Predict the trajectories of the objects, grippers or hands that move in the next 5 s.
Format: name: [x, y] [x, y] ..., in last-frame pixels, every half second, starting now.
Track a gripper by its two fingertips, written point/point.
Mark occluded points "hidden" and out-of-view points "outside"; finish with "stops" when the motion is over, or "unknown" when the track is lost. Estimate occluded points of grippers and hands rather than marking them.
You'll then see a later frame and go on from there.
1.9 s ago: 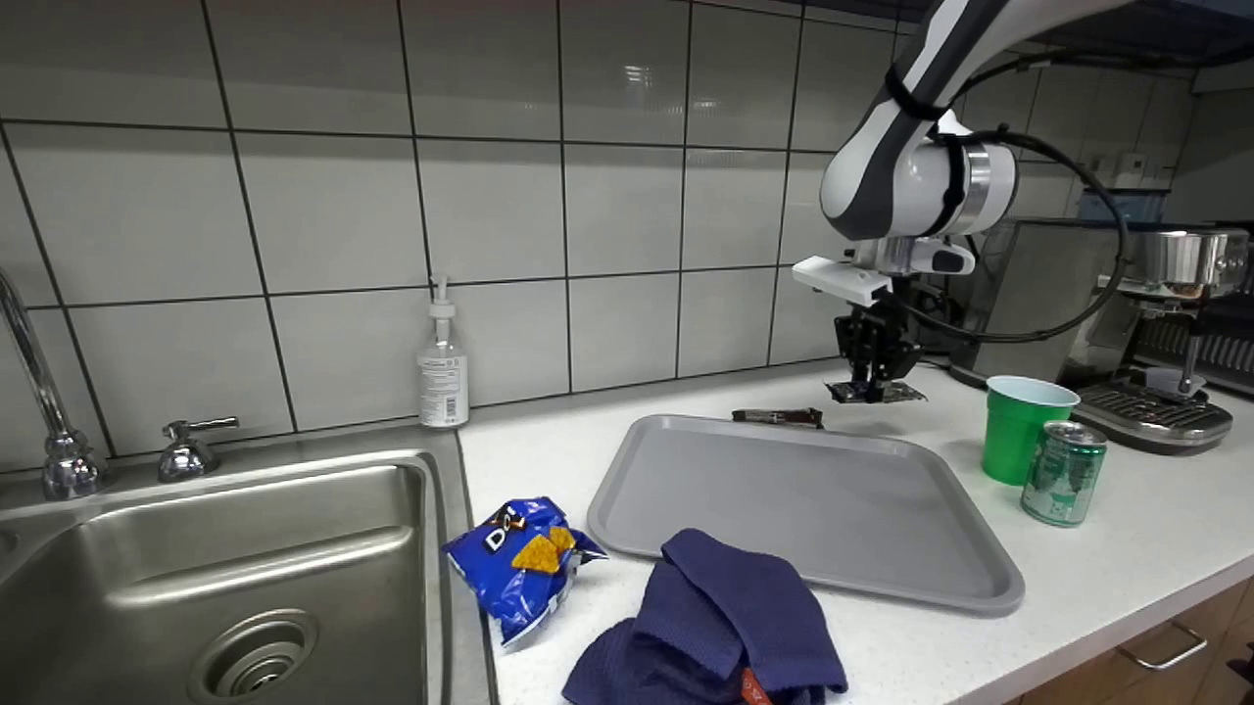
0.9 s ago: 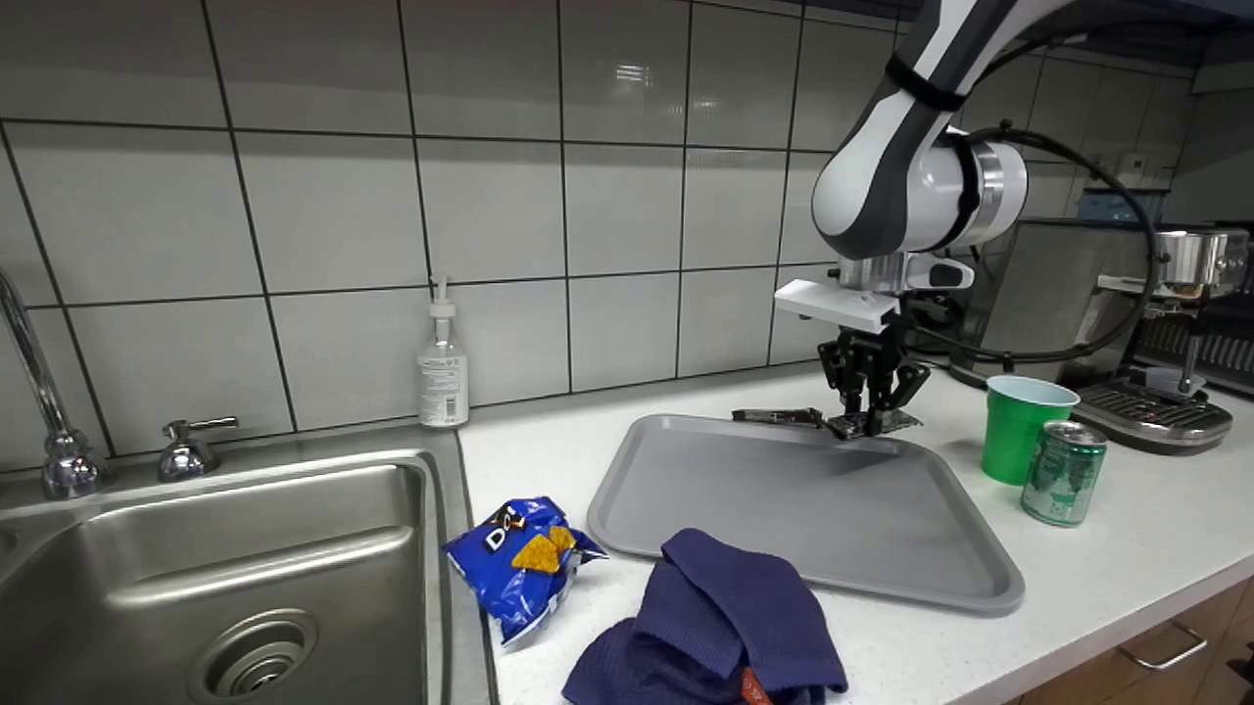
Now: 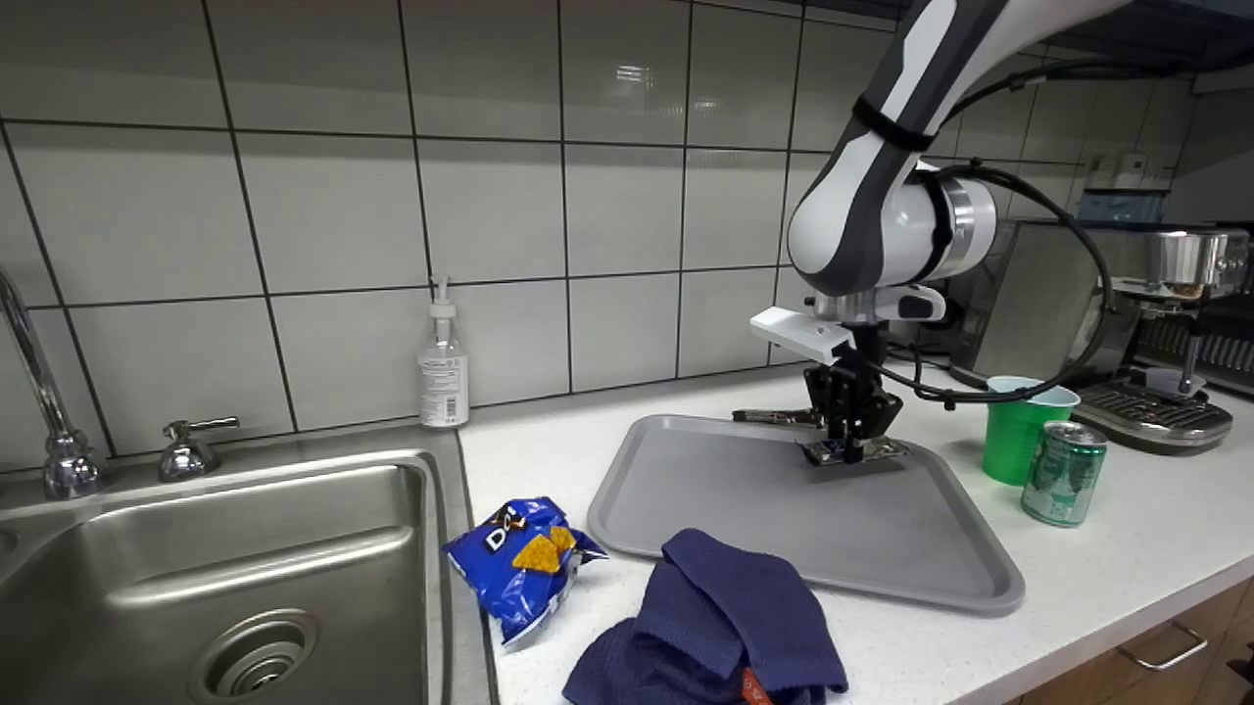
gripper: [854, 461]/[837, 451] [844, 459]/[830, 450] [851, 457]/[816, 433] [871, 444]/[819, 419] [873, 429]/[810, 410] [870, 413]/[799, 400] [873, 413]/[800, 401] [869, 408]/[798, 397] [834, 396]/[767, 389] [783, 398]/[716, 393] [753, 393]/[682, 390]

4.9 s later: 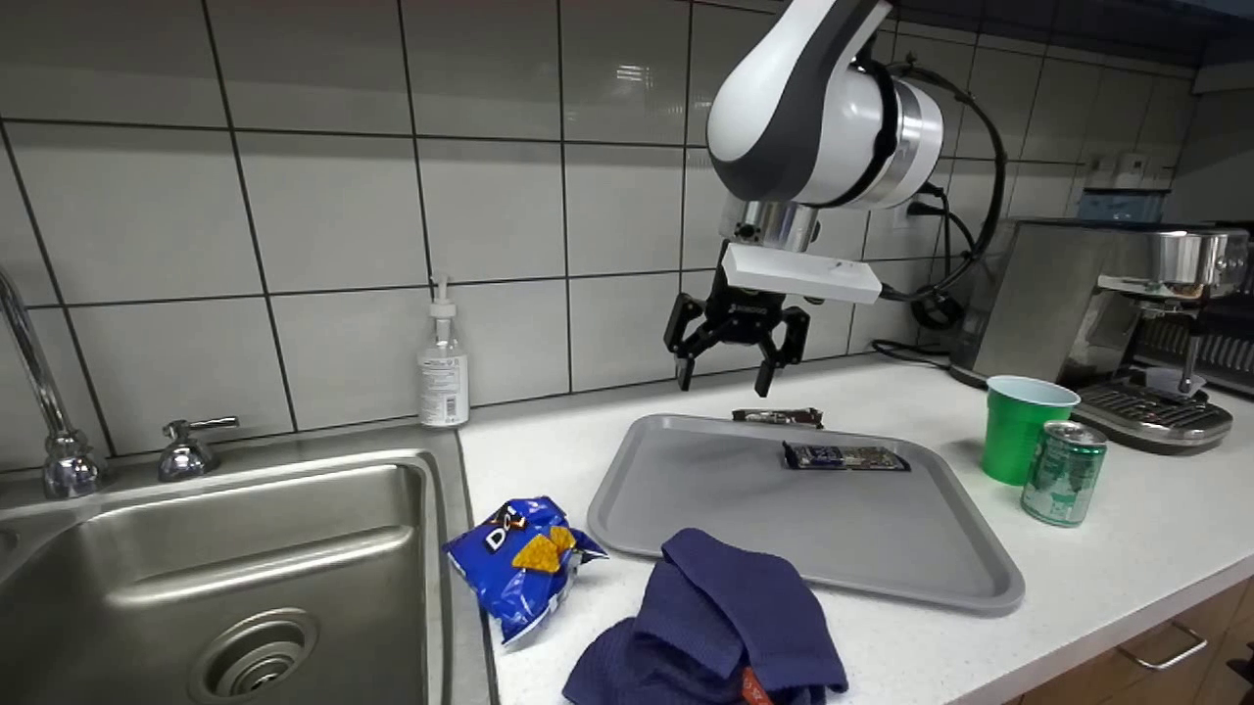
blue Doritos chip bag: [523, 564] [523, 564] [523, 564] [523, 564] [523, 564] [523, 564] [523, 564] [523, 564] [521, 564] [521, 557] [525, 537]
gripper: [756, 393]/[687, 389] [722, 401]/[649, 401] [682, 412]/[605, 416] [649, 429]/[567, 440] [608, 453]/[519, 468] [566, 477]/[471, 492] [545, 494]/[451, 511] [543, 505]/[450, 524] [529, 515]/[478, 526] [510, 519]/[509, 519] [511, 504]/[510, 504]

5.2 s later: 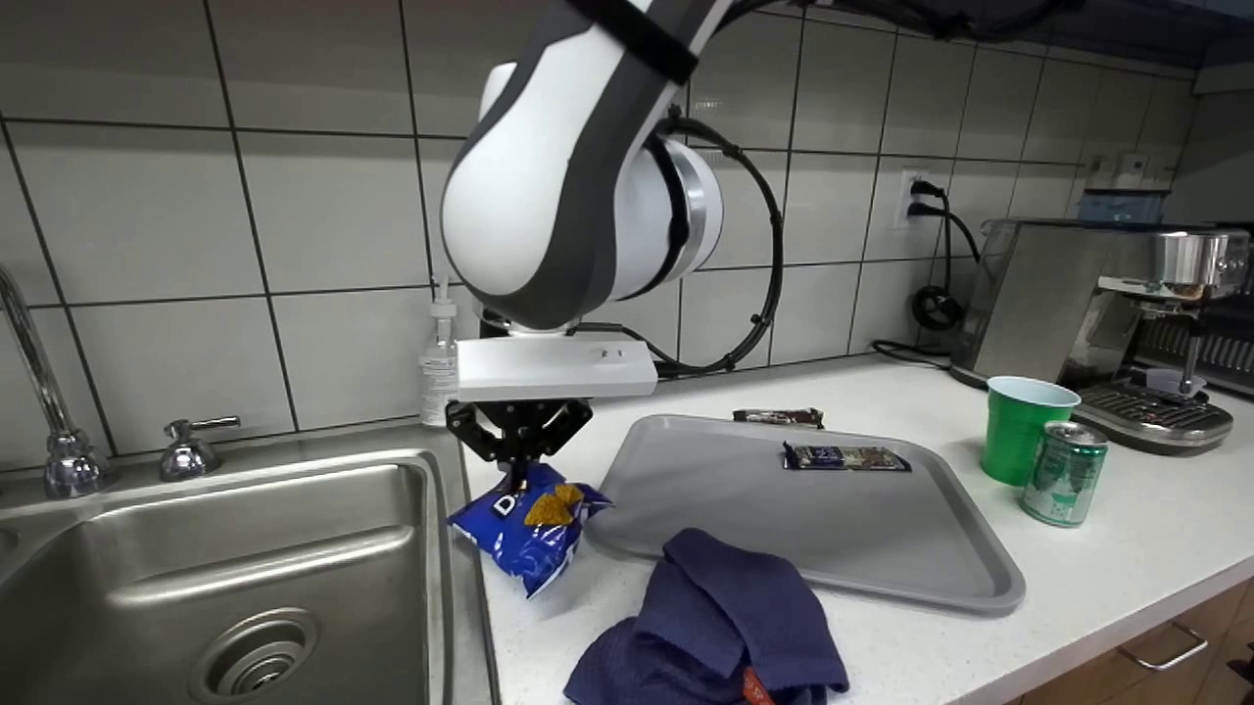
blue Doritos chip bag: [529, 525] [585, 489] [637, 456] [665, 445] [671, 449] stops
gripper: [515, 487]/[514, 487] [571, 445]/[570, 445] [627, 426]/[627, 426] [662, 416]/[661, 416] [671, 421]/[670, 421] [686, 421]/[685, 421] [699, 427]/[666, 413] [728, 421]/[659, 401] [746, 432]/[668, 413] [754, 452]/[667, 434] [750, 494]/[654, 480]

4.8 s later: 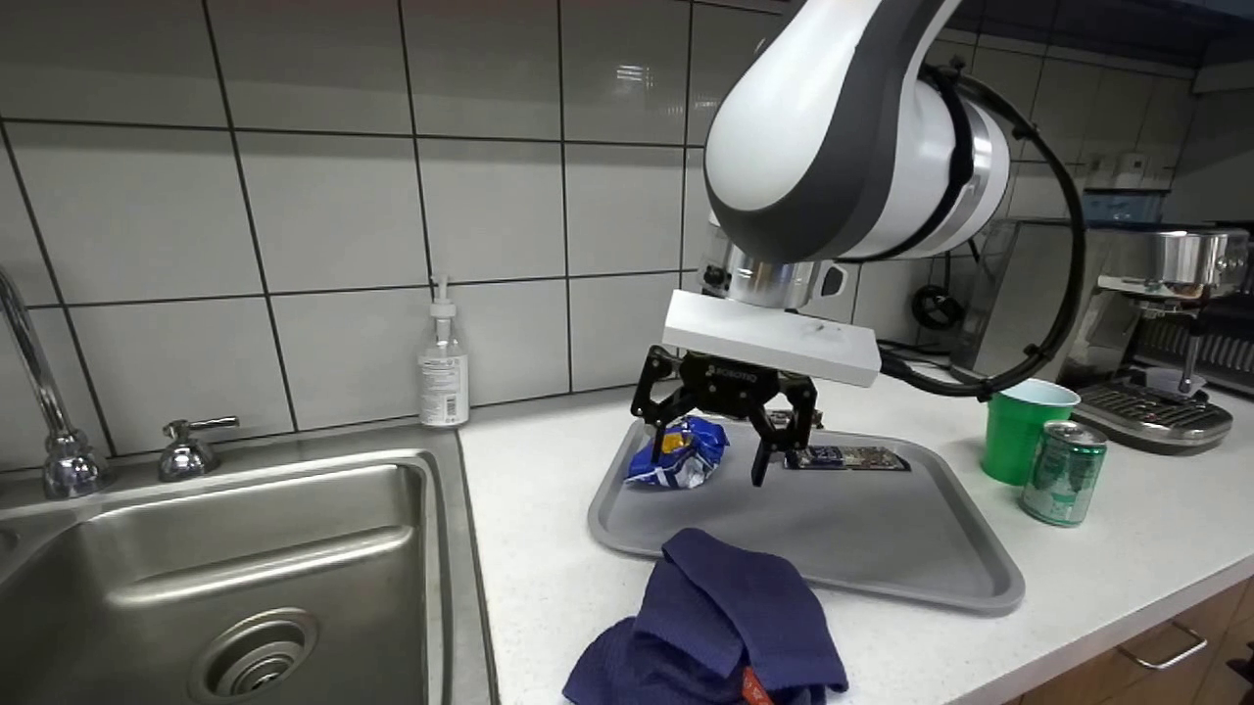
gripper: [751, 477]/[659, 460] [748, 519]/[647, 507] [746, 522]/[645, 511] [754, 572]/[646, 570] [765, 610]/[655, 621] [761, 605]/[654, 618] [749, 618]/[643, 633] [747, 624]/[641, 641] [738, 631]/[650, 647] [706, 636]/[675, 642] [699, 637]/[677, 641]

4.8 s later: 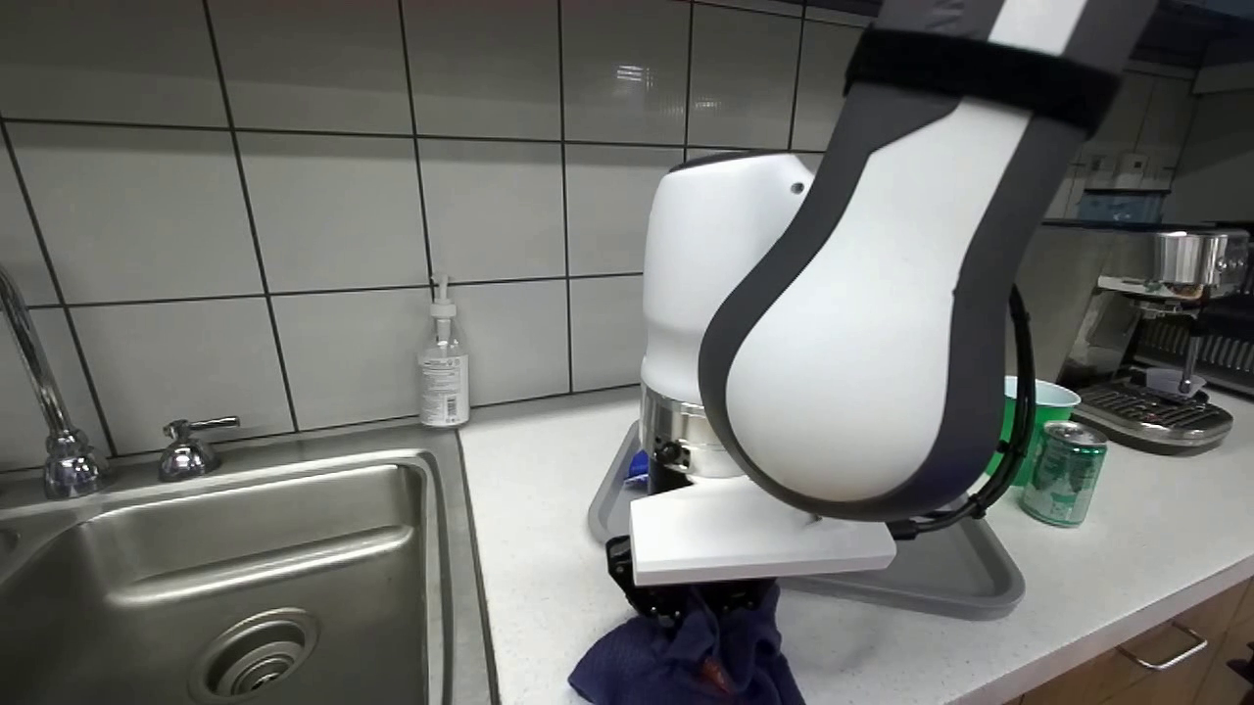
navy blue cloth: [690, 648] [687, 643] [685, 638] [699, 610] [723, 566] [747, 522] [790, 500] [836, 494] [871, 514] [876, 534] [864, 536]
gripper: [699, 637]/[678, 641] [693, 638]/[671, 641] [698, 616]/[675, 617] [715, 549]/[693, 547] [729, 493]/[709, 489] [764, 463]/[745, 458] [806, 453]/[787, 447] [859, 445]/[840, 439] [893, 470]/[874, 465] [900, 498]/[881, 494] [879, 506]/[861, 502]

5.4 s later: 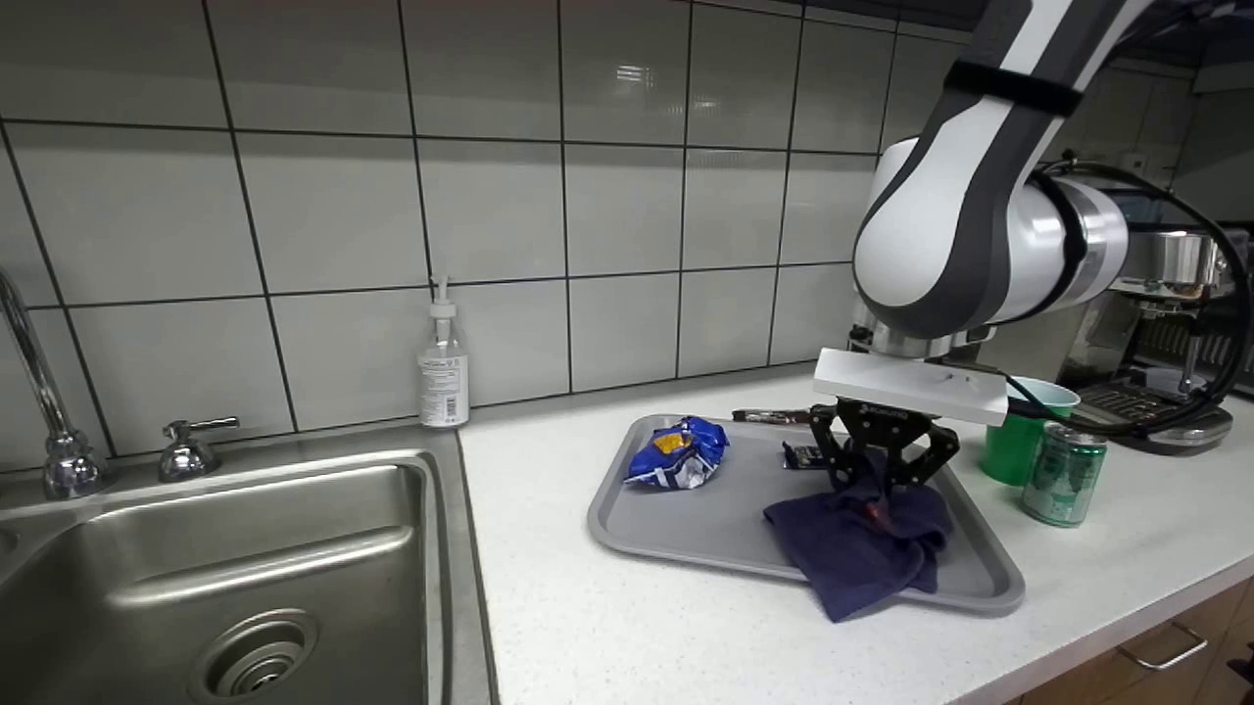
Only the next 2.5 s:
gripper: [879, 507]/[850, 501] [900, 505]/[821, 489] [889, 484]/[801, 469] [874, 491]/[783, 484] stops

